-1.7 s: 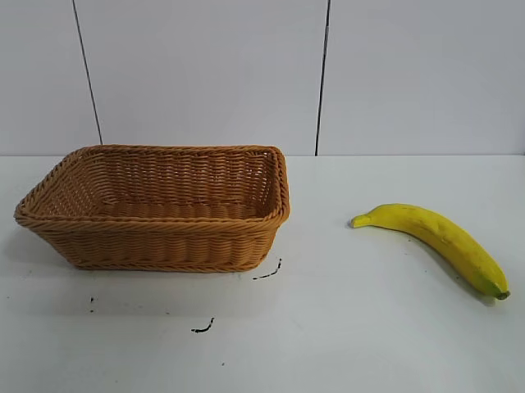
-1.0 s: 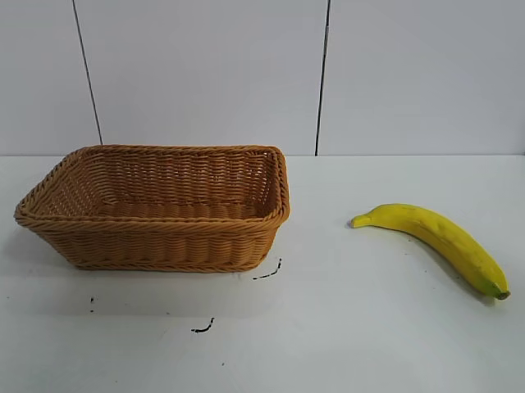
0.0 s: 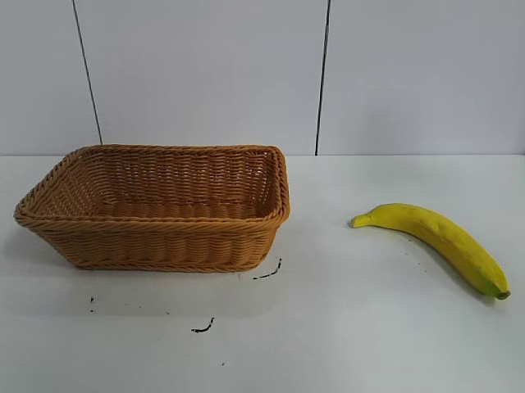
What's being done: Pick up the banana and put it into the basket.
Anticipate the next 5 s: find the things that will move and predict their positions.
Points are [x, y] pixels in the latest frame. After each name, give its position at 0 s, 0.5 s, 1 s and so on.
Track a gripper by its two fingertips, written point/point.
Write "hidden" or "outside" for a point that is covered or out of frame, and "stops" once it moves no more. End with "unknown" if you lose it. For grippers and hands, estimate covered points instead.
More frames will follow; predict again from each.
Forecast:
yellow banana: [440, 237] [440, 237] [440, 237] [440, 237] [440, 237] [440, 237] [440, 237] [436, 227] [420, 173] [403, 119] [366, 73]
black robot gripper: outside [460, 115]/[518, 104] [447, 151]/[501, 140] [432, 197]/[482, 188] [418, 213]/[466, 201] [408, 228]/[456, 212] [414, 241]/[463, 226] [408, 237]/[454, 221] [395, 182]/[436, 166] [382, 128]/[417, 111] [349, 81]/[379, 64]

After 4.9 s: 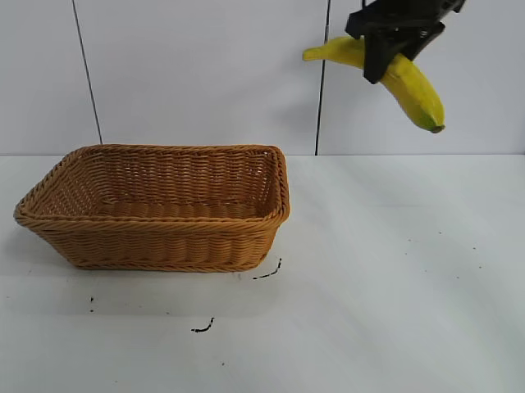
yellow banana: [389, 74] [244, 69] [174, 93] [163, 140] [156, 177] [155, 192] [154, 205] stops
black robot gripper: [372, 82]/[402, 65] [230, 78]/[256, 61] [161, 105]/[186, 87] [148, 154]/[174, 136] [153, 171]/[185, 155] [198, 119]/[242, 109] [251, 72]/[307, 66] [397, 69]/[453, 68] [426, 74]/[485, 74] [464, 77]/[523, 74] outside

